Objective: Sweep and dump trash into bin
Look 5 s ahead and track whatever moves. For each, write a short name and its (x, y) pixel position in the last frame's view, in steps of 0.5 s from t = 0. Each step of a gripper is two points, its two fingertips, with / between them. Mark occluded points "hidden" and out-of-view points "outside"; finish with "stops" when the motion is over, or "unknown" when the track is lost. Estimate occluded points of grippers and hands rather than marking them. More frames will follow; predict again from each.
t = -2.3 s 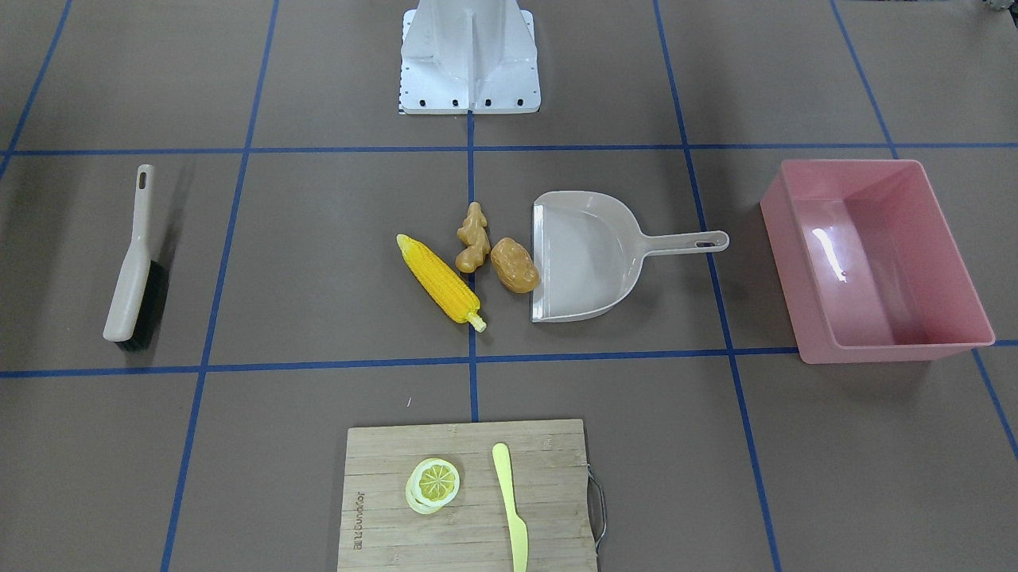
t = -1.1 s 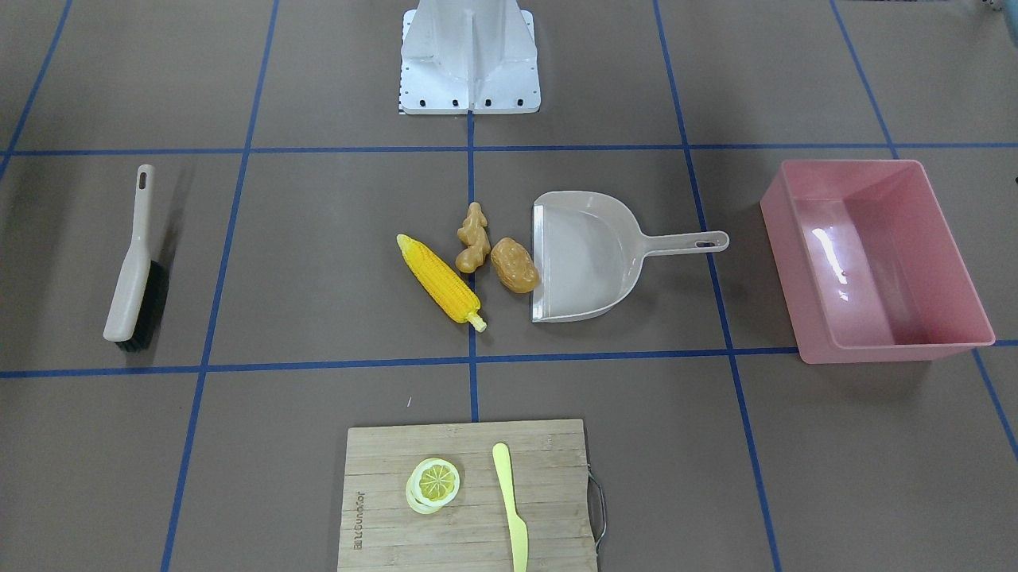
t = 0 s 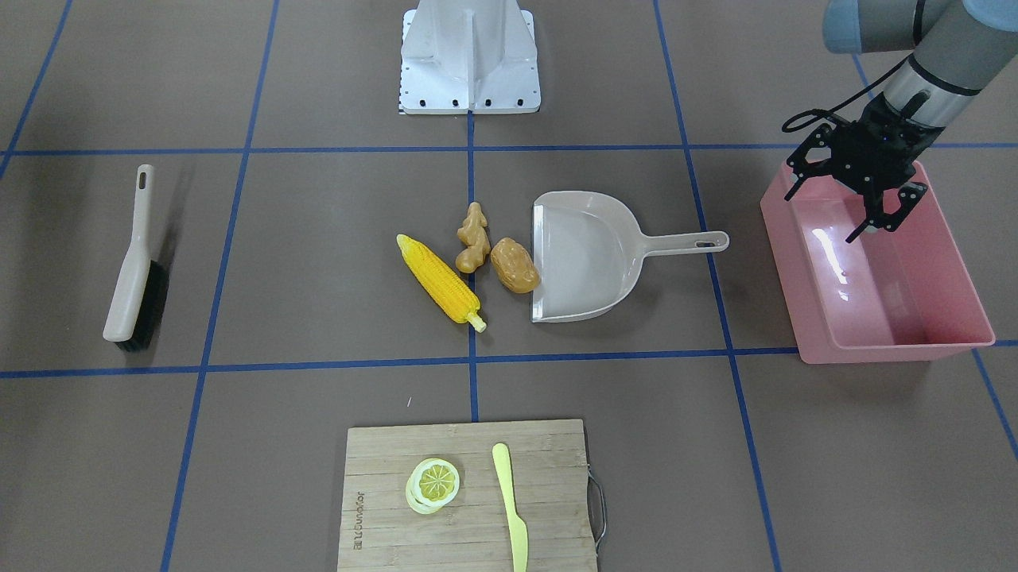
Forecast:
white brush with black bristles: (137, 278) (137, 278) (137, 278) (137, 278) (137, 278) (137, 278) (139, 277) (142, 275) (161, 268) (189, 258) (219, 248)
robot's left gripper: (844, 239)/(789, 201) (795, 237)/(759, 191) (699, 244)/(684, 198) (678, 265)/(671, 219) (676, 270)/(668, 224) (679, 271)/(671, 225) (683, 265)/(676, 220) (679, 256)/(674, 212) (685, 258)/(679, 213) stops
robot's right gripper: outside (65, 207)/outside (133, 208)/(69, 217) (156, 205)/(98, 214) (168, 203)/(114, 211) (165, 205)/(123, 211) (164, 209)/(131, 213) (160, 209)/(144, 212) (130, 203)/(113, 206) (158, 187)/(138, 189) (211, 173)/(191, 176)

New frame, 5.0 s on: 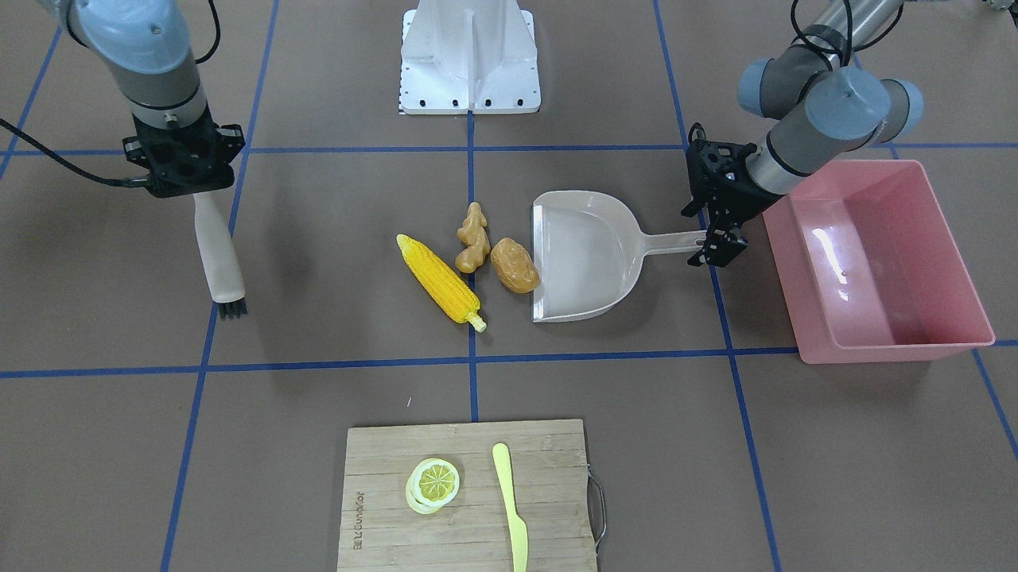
white brush with black bristles: (216, 248) (267, 253) (317, 259) (361, 262) (397, 263) (430, 263) (454, 261) (478, 259) (500, 256) (516, 253) (533, 249)
yellow corn cob: (441, 281) (441, 281) (441, 281) (444, 280) (452, 278) (462, 276) (486, 276) (510, 276) (529, 277) (537, 278) (544, 279)
tan ginger root: (472, 238) (472, 238) (472, 238) (473, 238) (473, 237) (477, 235) (494, 227) (512, 219) (525, 213) (529, 213) (533, 213)
brown potato: (514, 265) (514, 265) (514, 265) (514, 265) (515, 264) (518, 264) (534, 262) (551, 261) (564, 261) (570, 261) (577, 262)
robot's left gripper: (689, 264)/(681, 219) (689, 264)/(682, 219) (692, 265)/(684, 221) (699, 266)/(689, 221) (697, 267)/(686, 222) (698, 268)/(687, 223) (700, 271)/(688, 226) (698, 266)/(689, 235) (693, 250)/(692, 249) stops
robot's right gripper: (208, 174)/(189, 177) (253, 179)/(235, 182) (309, 191)/(292, 192) (351, 190)/(335, 191) (387, 198)/(372, 200) (415, 201)/(401, 203) (444, 204)/(430, 206) (473, 193)/(459, 196) (503, 189)/(488, 191) (531, 182)/(517, 185) (559, 170)/(544, 174)

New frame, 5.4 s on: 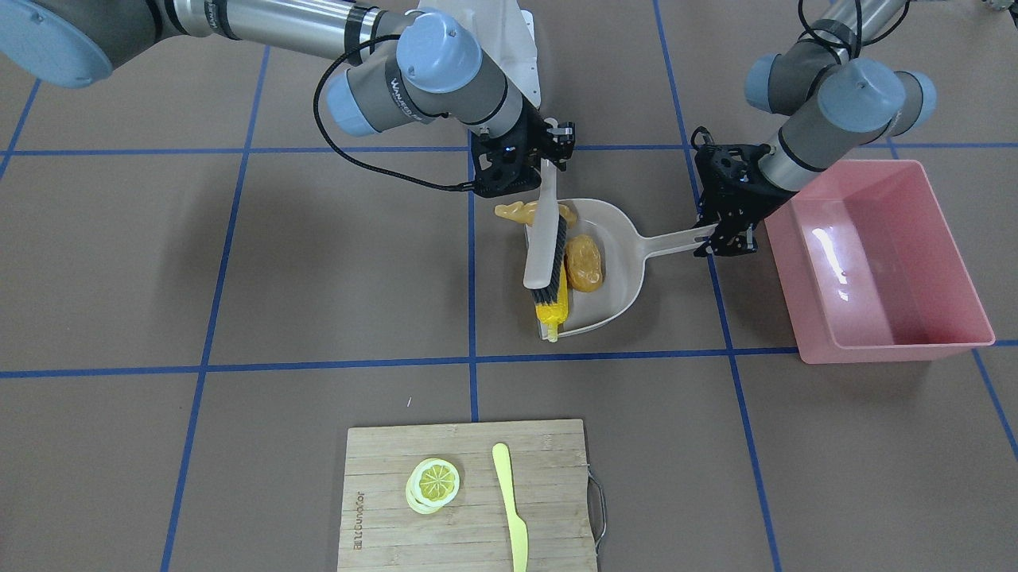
white brush with black bristles: (546, 246) (486, 240) (456, 236) (473, 237) (520, 240) (536, 237) (550, 234) (497, 247) (400, 258) (216, 263) (123, 257)
white dustpan: (595, 262) (595, 262) (595, 262) (595, 262) (595, 262) (593, 262) (591, 262) (581, 258) (640, 253) (838, 245) (925, 231)
yellow corn cob: (550, 280) (550, 280) (550, 280) (553, 281) (558, 283) (562, 285) (566, 288) (556, 285) (622, 281) (844, 277) (919, 274)
tan ginger root: (536, 213) (536, 213) (536, 213) (545, 215) (565, 219) (574, 221) (582, 222) (566, 217) (613, 210) (787, 203) (863, 199)
brown potato: (582, 262) (582, 262) (582, 262) (586, 263) (595, 265) (601, 268) (607, 270) (599, 266) (658, 256) (855, 234) (938, 224)
robot's left gripper: (692, 248)/(691, 247) (690, 248)/(690, 246) (691, 247)/(691, 246) (690, 247)/(690, 246) (689, 248)/(689, 246) (689, 246)/(688, 245) (687, 246)/(687, 245) (678, 243)/(677, 242) (746, 244)/(745, 243) (924, 189)/(922, 187) (997, 135)/(996, 134)
robot's right gripper: (564, 168)/(549, 171) (501, 161)/(485, 162) (451, 160)/(436, 161) (473, 159)/(458, 161) (507, 168)/(492, 171) (535, 164)/(520, 168) (546, 152)/(530, 156) (505, 155)/(488, 159) (375, 190)/(357, 193) (239, 197)/(221, 199) (154, 150)/(137, 152)

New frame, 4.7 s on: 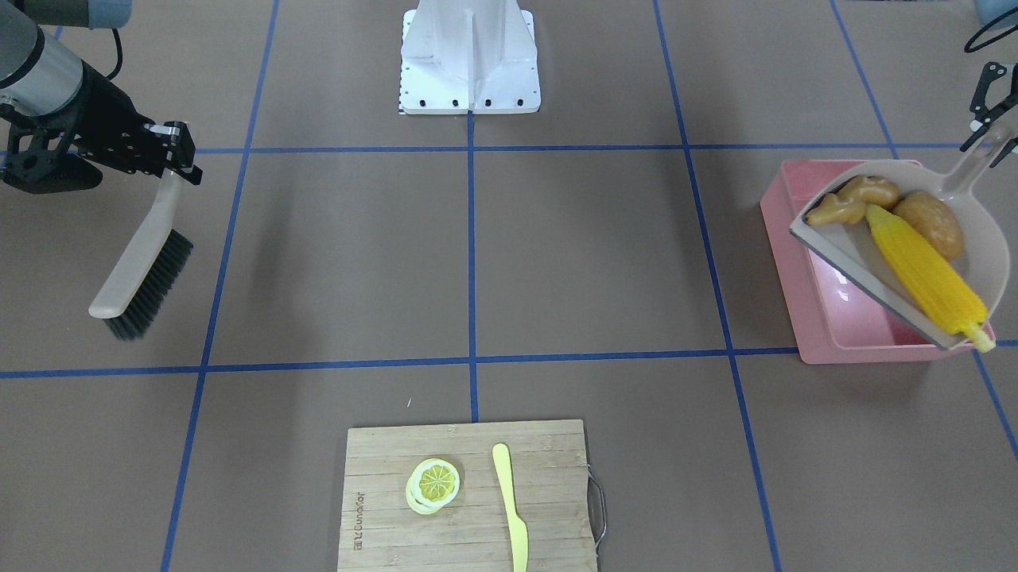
white brush with black bristles: (146, 265) (109, 252) (71, 238) (40, 228) (41, 234) (41, 239) (45, 241) (50, 242) stops
white dustpan: (913, 241) (932, 225) (951, 208) (963, 192) (938, 182) (913, 171) (808, 188) (693, 208) (578, 229) (548, 241) (547, 241)
yellow corn cob: (927, 275) (913, 273) (899, 272) (883, 272) (853, 281) (823, 291) stops
tan ginger root: (853, 200) (869, 198) (886, 196) (895, 198) (861, 221) (826, 245) stops
brown potato: (929, 226) (944, 223) (959, 220) (964, 225) (918, 271) (872, 317) stops
robot's left gripper: (966, 161)/(964, 160) (1005, 124)/(1003, 123) outside outside outside (990, 98)/(988, 97) (835, 141)/(835, 139) (703, 199)/(703, 198) (651, 228)/(651, 227) (645, 235)/(644, 230) (690, 244)/(672, 199)
robot's right gripper: (202, 181)/(185, 183) (123, 138)/(106, 140) (76, 139)/(59, 141) (66, 159)/(49, 160) (62, 165)/(46, 166) (67, 175)/(50, 176) (72, 180)/(52, 180) (87, 177)/(32, 180) (40, 201)/outside outside outside

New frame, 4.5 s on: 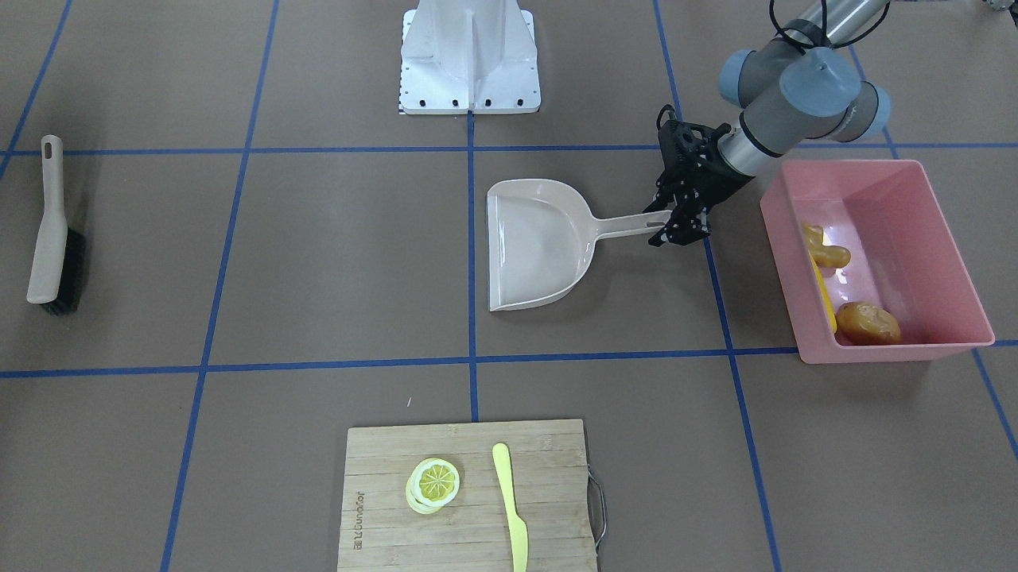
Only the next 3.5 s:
robot's left gripper: (646, 238)/(644, 228) (700, 244)/(680, 198) (919, 236)/(858, 200) outside outside outside outside outside

